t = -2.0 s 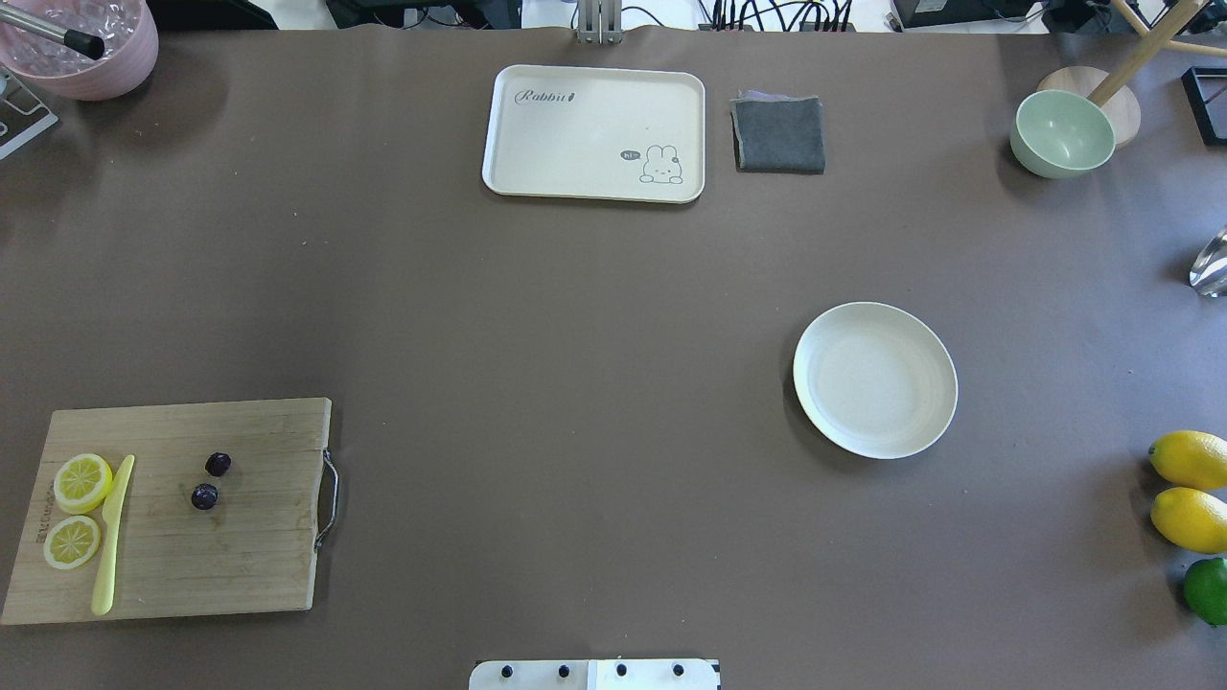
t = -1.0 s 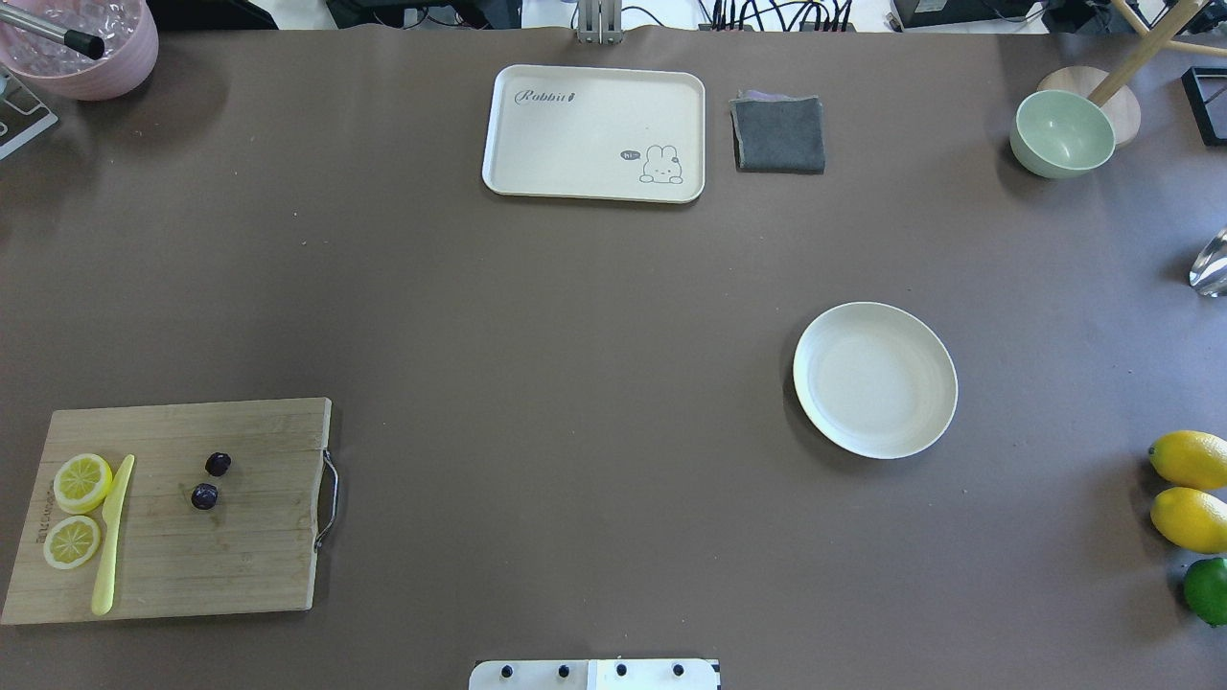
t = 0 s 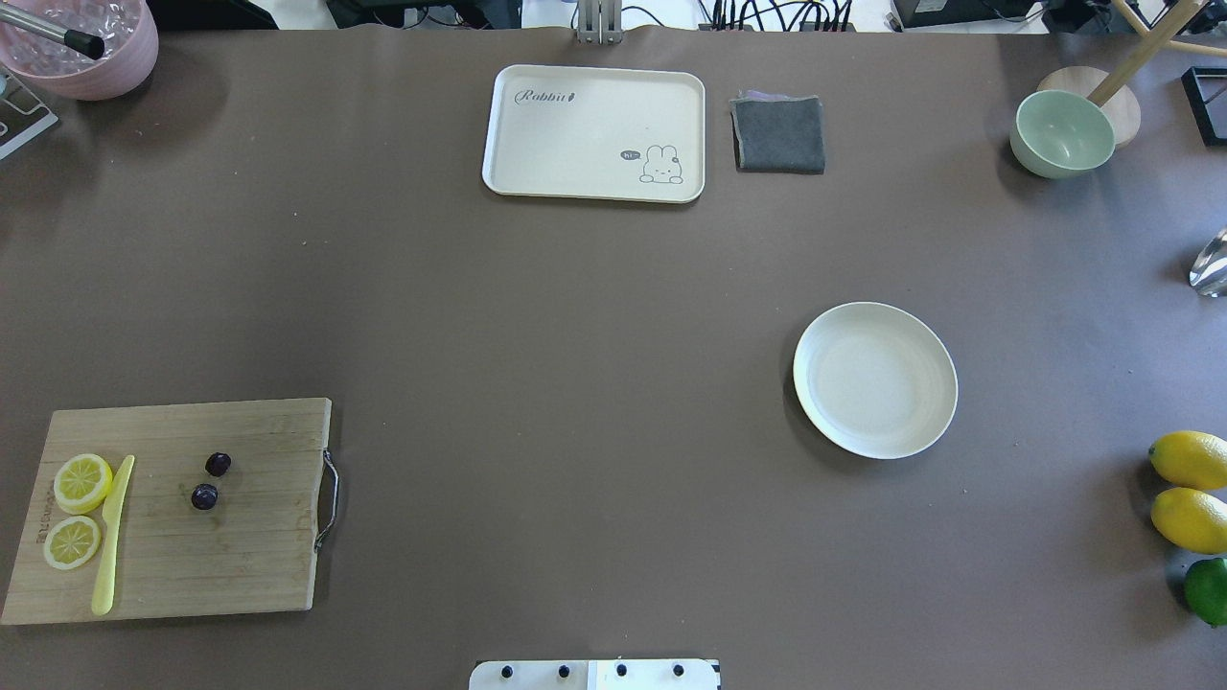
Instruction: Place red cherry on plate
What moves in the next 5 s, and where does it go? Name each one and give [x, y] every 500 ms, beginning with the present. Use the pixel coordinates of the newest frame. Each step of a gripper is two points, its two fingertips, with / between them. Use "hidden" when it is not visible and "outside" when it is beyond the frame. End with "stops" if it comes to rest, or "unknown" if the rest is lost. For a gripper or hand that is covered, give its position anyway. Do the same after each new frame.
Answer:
round white plate: [876, 380] [876, 380] [876, 380] [855, 376] [781, 363] [707, 351] [606, 362] [546, 369] [537, 368] stops
robot's left gripper: outside outside outside outside outside outside outside outside outside [24, 268]/[84, 269] [132, 376]/[194, 386]
robot's right gripper: [1221, 252]/outside [1033, 295]/[1098, 295] [943, 348]/[994, 354] [910, 381]/[940, 385] [900, 384]/[902, 385] [787, 364]/[789, 365] [668, 386]/[671, 387] [606, 387]/[609, 388] [601, 343]/[644, 359] [726, 270]/[801, 287] [952, 228]/[1033, 226]

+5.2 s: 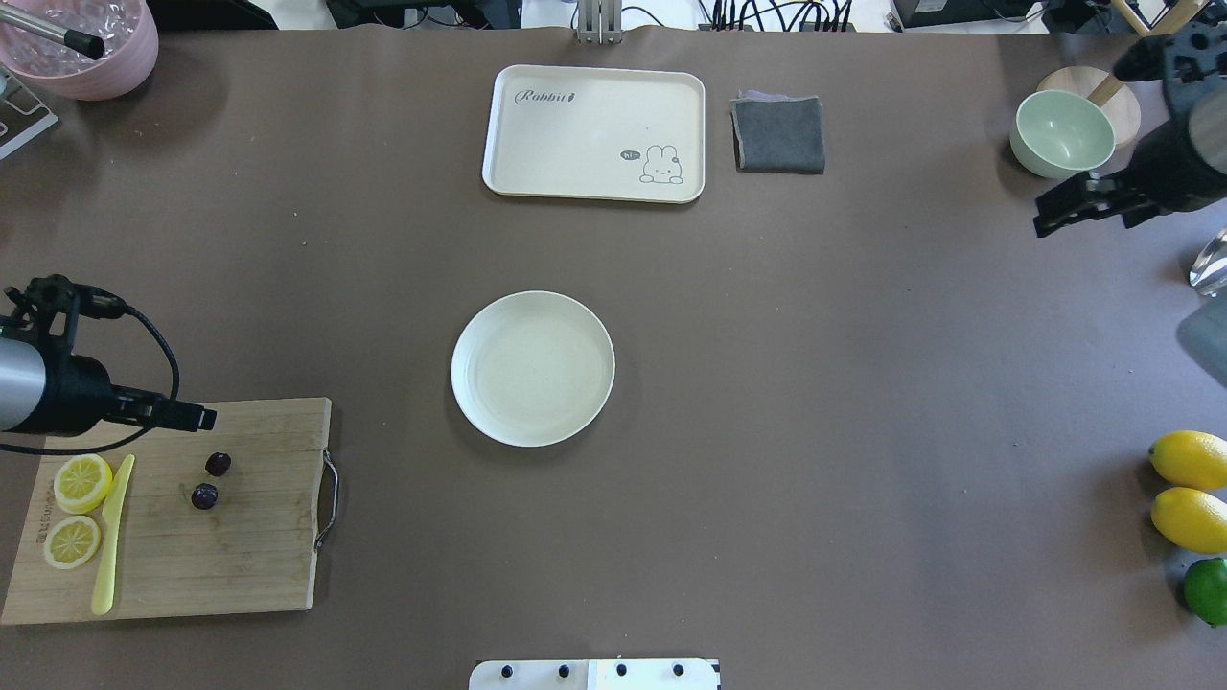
pair of dark red cherries: [211, 481] [211, 481] [211, 481] [211, 481] [239, 460] [364, 397] [487, 359] [525, 363] stops
robot's left gripper: [150, 405]/[212, 418] [184, 449]/[223, 460] [202, 462]/[229, 471] [212, 465]/[226, 469] [240, 448]/[247, 451] [357, 377]/[364, 378] [490, 341]/[497, 341] [507, 341]/[543, 341] [460, 321]/[531, 319] [299, 205]/[382, 206] outside/[27, 81]
robot's right gripper: [1030, 227]/[1110, 218] [1153, 232]/outside [1162, 234]/outside [1164, 234]/outside [1200, 253]/outside outside outside outside outside outside outside

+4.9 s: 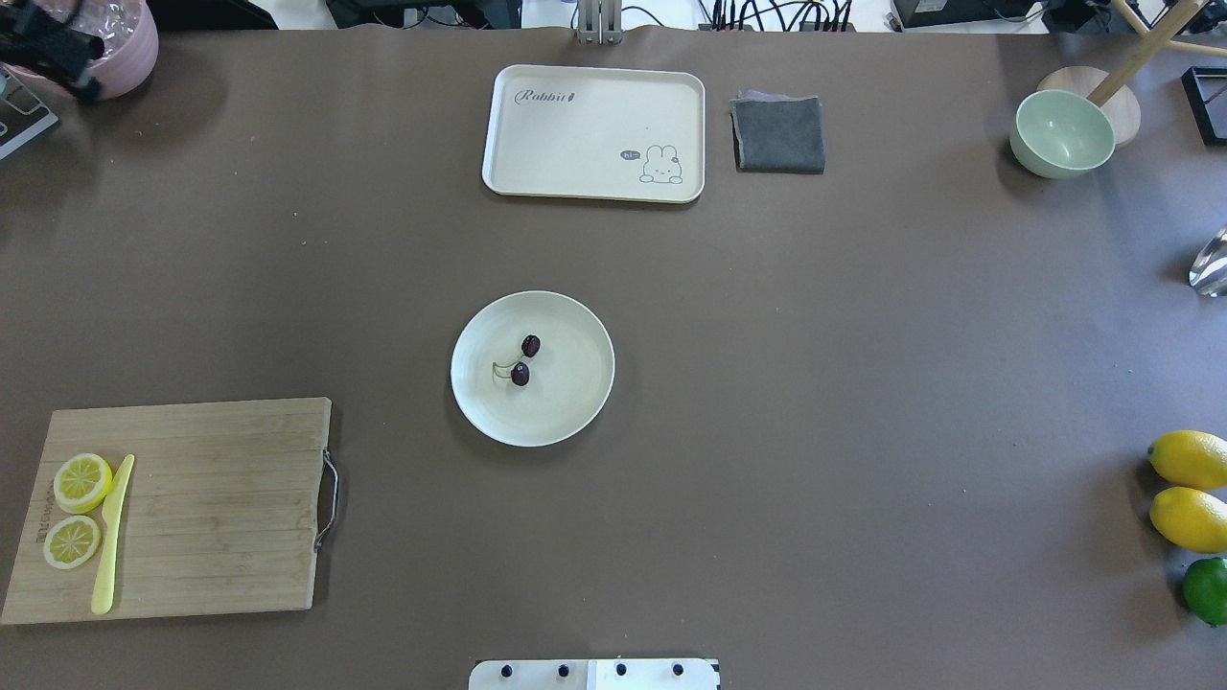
robot's left gripper: [15, 80]/[109, 100] outside outside outside outside outside outside stops

